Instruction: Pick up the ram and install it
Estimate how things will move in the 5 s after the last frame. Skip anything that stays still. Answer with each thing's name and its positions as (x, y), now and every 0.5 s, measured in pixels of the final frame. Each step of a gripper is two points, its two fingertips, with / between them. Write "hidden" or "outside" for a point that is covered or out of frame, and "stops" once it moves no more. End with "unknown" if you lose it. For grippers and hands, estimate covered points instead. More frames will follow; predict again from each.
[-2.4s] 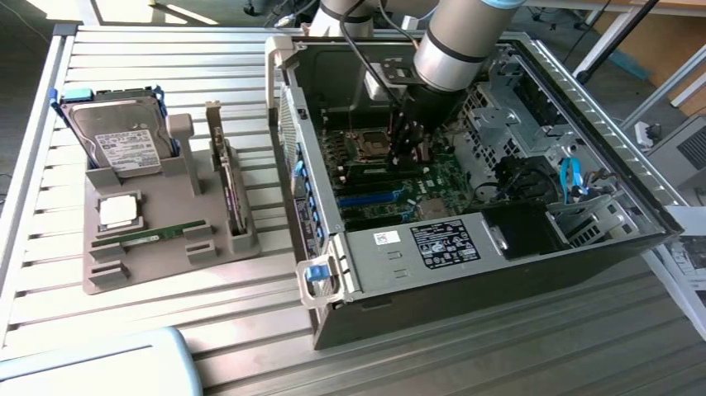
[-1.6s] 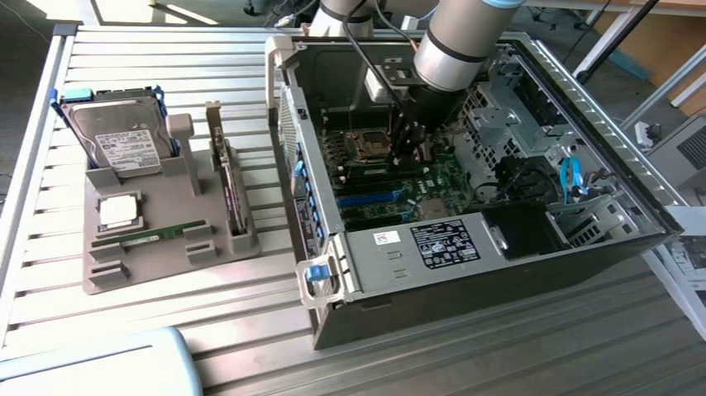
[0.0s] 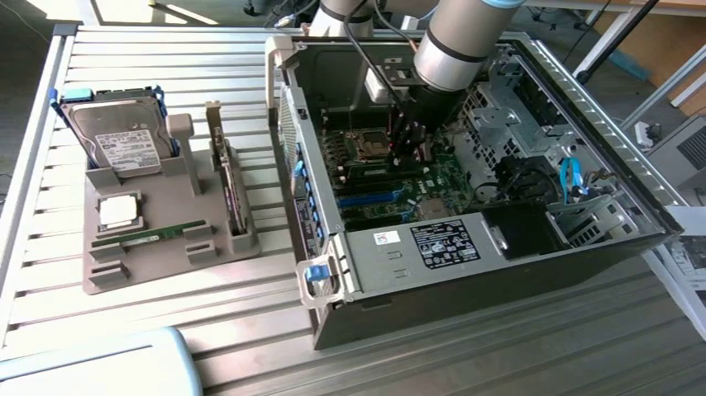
black robot gripper: (396, 167)/(395, 163) (396, 168)/(394, 164) (395, 169)/(394, 165) (396, 171)/(394, 164) (397, 168)/(395, 160) (399, 162)/(397, 153) (401, 152)/(399, 144) (409, 149)/(407, 141) (419, 148)/(416, 140) (429, 147)/(426, 139) (434, 148)/(430, 140)

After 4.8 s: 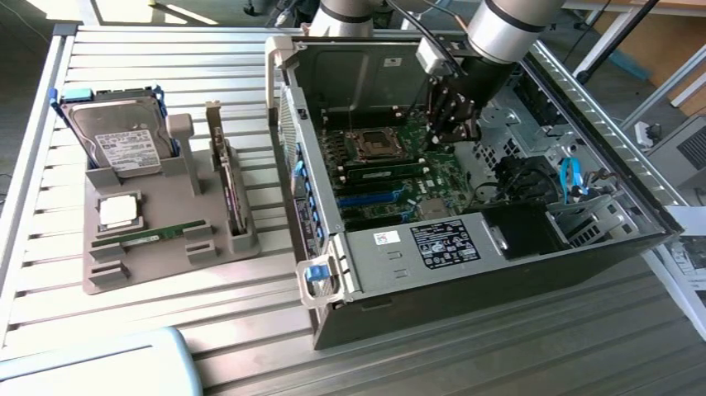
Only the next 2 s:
black robot gripper: (435, 146)/(431, 139) (433, 150)/(429, 142) (431, 153)/(427, 145) (429, 156)/(425, 148) (427, 159)/(423, 152)

